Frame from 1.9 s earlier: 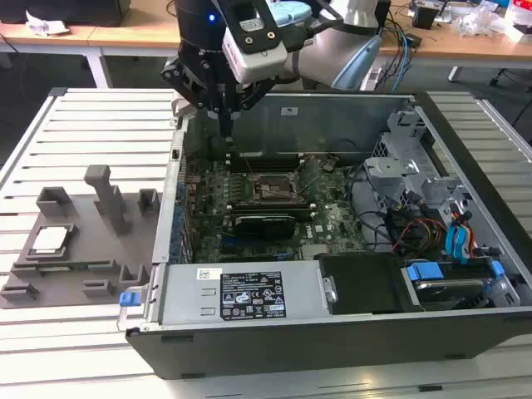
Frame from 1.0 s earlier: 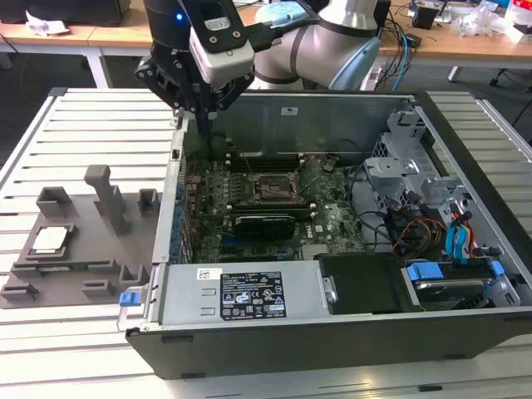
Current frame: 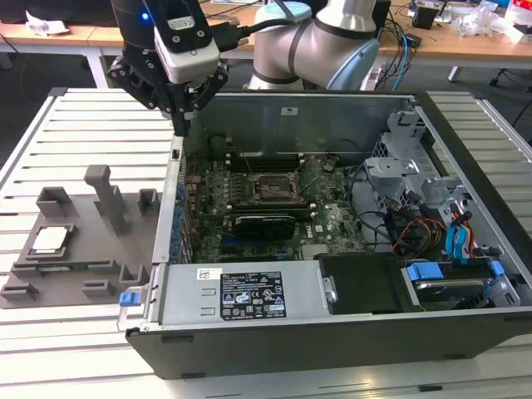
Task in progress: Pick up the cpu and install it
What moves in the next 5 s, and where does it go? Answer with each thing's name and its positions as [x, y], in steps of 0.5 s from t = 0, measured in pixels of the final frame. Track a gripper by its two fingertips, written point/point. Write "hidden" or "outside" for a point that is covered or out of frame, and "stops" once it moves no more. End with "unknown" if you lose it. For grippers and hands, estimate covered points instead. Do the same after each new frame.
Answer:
gripper: [190, 156]/[189, 156] [181, 156]/[180, 156] [173, 156]/[173, 156] [166, 157]/[166, 157] [160, 157]/[159, 157] [154, 157]/[153, 157] [144, 158]/[143, 158] [135, 158]/[135, 158] [127, 158]/[127, 158] [119, 159]/[118, 159] [114, 159]/[114, 159]

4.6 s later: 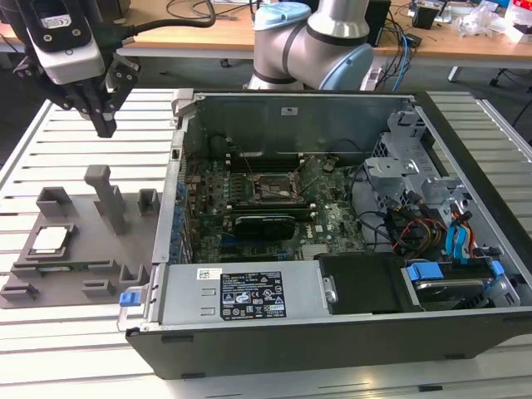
gripper: [118, 159]/[117, 159] [114, 159]/[113, 159] [107, 159]/[106, 159] [100, 159]/[100, 159] [94, 160]/[94, 160] [87, 160]/[86, 160] [82, 160]/[81, 160] [73, 161]/[73, 161] [65, 162]/[65, 162] [54, 162]/[53, 162] [44, 163]/[44, 163]

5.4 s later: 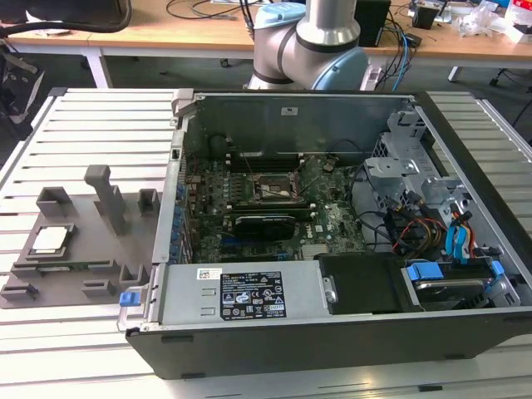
gripper: [40, 163]/[39, 163] [33, 164]/[32, 164] [23, 164]/[23, 164] [18, 165]/[18, 165] [18, 165]/[17, 165] [18, 165]/[17, 165] [20, 165]/[15, 165] [35, 164]/outside [36, 165]/outside [36, 165]/outside [38, 169]/outside

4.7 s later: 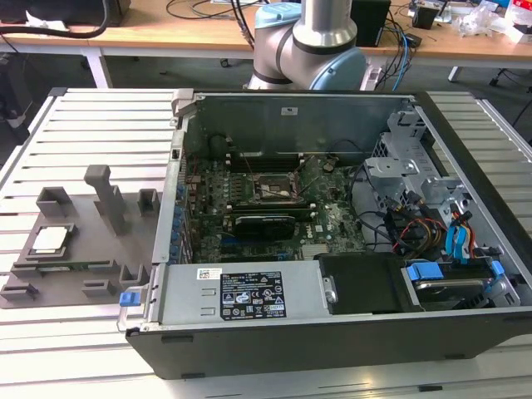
gripper: [37, 167]/outside [39, 170]/outside [41, 173]/outside [42, 174]/outside [43, 176]/[0, 177] [44, 177]/[2, 178] [46, 179]/[3, 180] [47, 181]/[5, 182] [48, 183]/[7, 184] [51, 186]/[9, 187] [52, 188]/[11, 190]

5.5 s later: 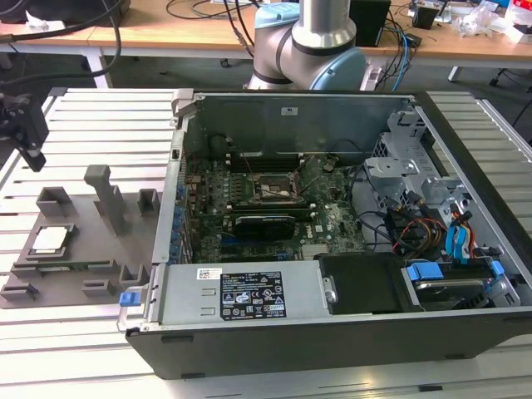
gripper: [53, 190]/[12, 191] [54, 191]/[14, 193] [56, 193]/[15, 195] [57, 195]/[17, 196] [58, 196]/[18, 197] [59, 197]/[19, 199] [60, 199]/[20, 200] [61, 200]/[21, 202] [61, 201]/[22, 203] stops

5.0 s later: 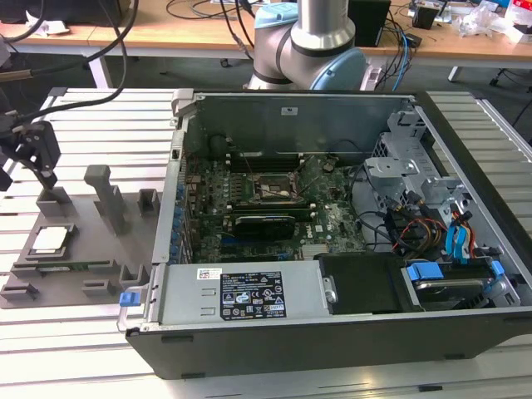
gripper: [63, 204]/[25, 206] [65, 206]/[27, 208] [67, 210]/[29, 211] [71, 215]/[34, 216] [72, 216]/[35, 217] [73, 217]/[36, 219] [73, 218]/[37, 220] [74, 219]/[38, 221] [75, 221]/[39, 222] stops

